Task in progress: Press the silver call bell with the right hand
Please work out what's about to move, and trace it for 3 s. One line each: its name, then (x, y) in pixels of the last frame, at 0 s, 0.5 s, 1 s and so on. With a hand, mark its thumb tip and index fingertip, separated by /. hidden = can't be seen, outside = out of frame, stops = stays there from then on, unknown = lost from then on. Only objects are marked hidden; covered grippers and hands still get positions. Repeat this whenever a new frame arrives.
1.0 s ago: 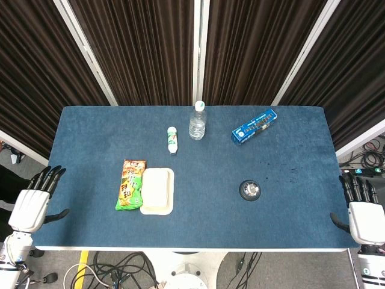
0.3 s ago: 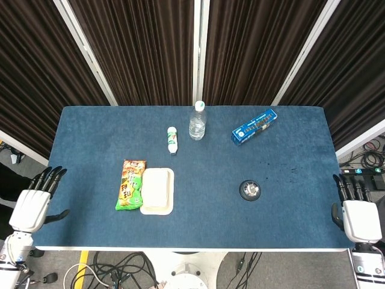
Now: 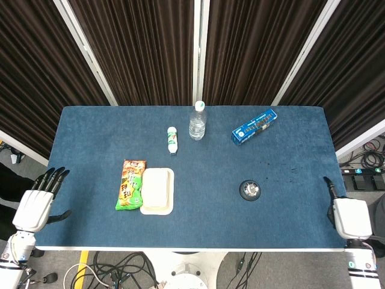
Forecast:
left robot hand: (70, 212)/(69, 171) (67, 213)/(65, 172) (64, 212)/(61, 171) (62, 212)/(58, 171) (61, 211)/(57, 171) (61, 211)/(57, 171) (65, 211)/(62, 170)
right robot hand: (333, 207)/(325, 178) (279, 208)/(266, 190) (269, 204)/(256, 184) (265, 206)/(253, 187) (265, 205)/(253, 187) (278, 198)/(264, 176) (330, 204)/(321, 174)

